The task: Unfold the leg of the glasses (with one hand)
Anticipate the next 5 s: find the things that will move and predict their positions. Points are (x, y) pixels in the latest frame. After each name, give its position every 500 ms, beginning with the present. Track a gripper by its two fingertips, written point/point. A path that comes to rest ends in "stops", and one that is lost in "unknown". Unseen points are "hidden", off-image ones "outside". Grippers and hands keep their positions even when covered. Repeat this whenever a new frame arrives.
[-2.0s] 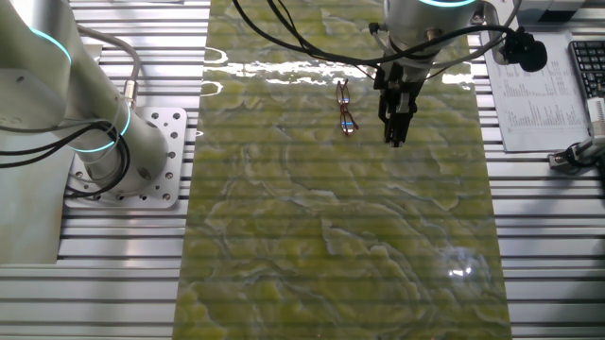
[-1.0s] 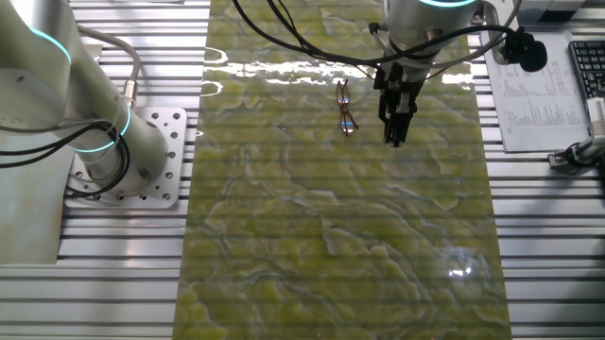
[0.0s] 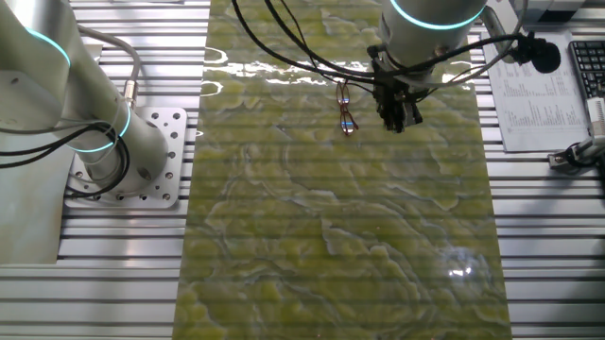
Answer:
gripper: (381, 104)/(390, 130) (385, 115)/(385, 116) (385, 113)/(385, 113) (385, 114)/(385, 114) (382, 107)/(382, 107) (377, 108)/(377, 108) (368, 116)/(368, 116) (367, 117)/(367, 117) (366, 118)/(366, 118) (360, 119)/(369, 120) (357, 119)/(366, 120)

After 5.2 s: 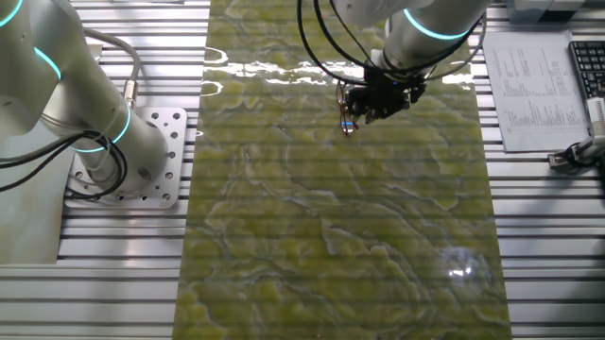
gripper: (357, 120)/(366, 121) (358, 121)/(361, 121) (361, 120)/(361, 120) (361, 121)/(361, 121) (357, 119)/(366, 121) (356, 116)/(365, 117) (355, 111)/(364, 111) (351, 114)/(360, 114) (350, 118)/(358, 117) stops

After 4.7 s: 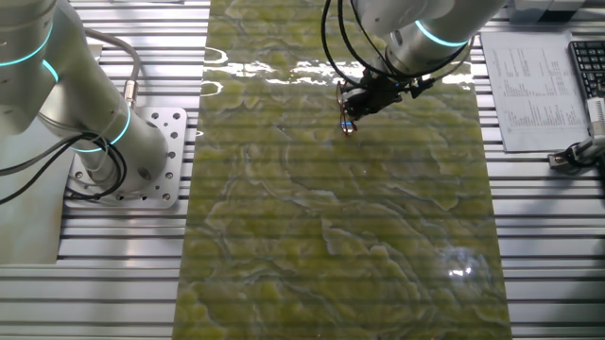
gripper: (353, 119)/(353, 119) (349, 120)/(357, 119) (348, 122)/(356, 121) (350, 122)/(354, 121) (352, 122)/(352, 122) (352, 120)/(353, 120) (354, 116)/(354, 116) (354, 114)/(355, 114) (355, 110)/(356, 110) stops

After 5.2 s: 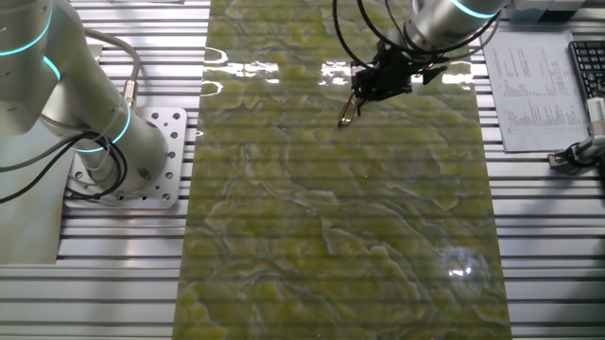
red-framed glasses: (354, 102) (357, 99) (359, 96) (361, 94) stops
gripper: (358, 105)/(359, 105) (362, 99)/(363, 99) (365, 93)/(366, 94) (367, 91)/(368, 91) (369, 90)/(369, 91) (364, 91)/(368, 93) (359, 87)/(377, 93) (352, 92)/(370, 98) (344, 95)/(362, 104) (349, 99)/(353, 102) (356, 96)/(356, 96)

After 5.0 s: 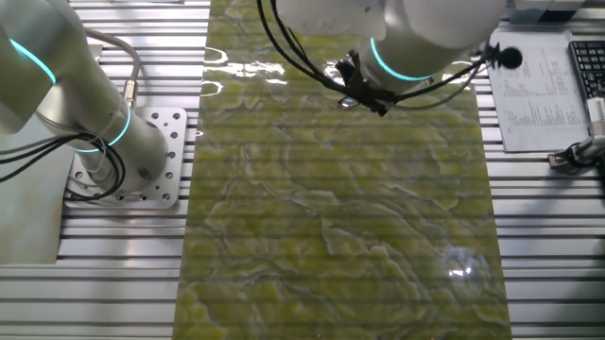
gripper: (356, 96)/(356, 96) (362, 91)/(362, 91) (362, 91)/(362, 91) (366, 88)/(366, 88) (376, 80)/(376, 80) (375, 79)/(375, 79) (379, 76)/(379, 76) (389, 70)/(389, 70) (390, 68)/(390, 68) (394, 66)/(394, 66) (395, 64)/(395, 64)

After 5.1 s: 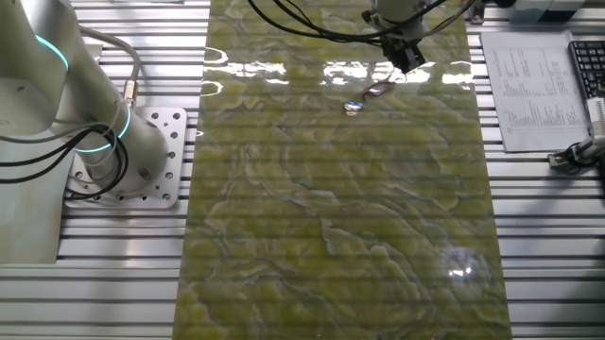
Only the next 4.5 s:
gripper: (396, 64)/(396, 64) (397, 63)/(397, 63) (395, 64)/(395, 64) (391, 65)/(391, 65) (390, 67)/(390, 67) (388, 70)/(388, 70) (379, 77)/(379, 77) (374, 81)/(374, 81) stops

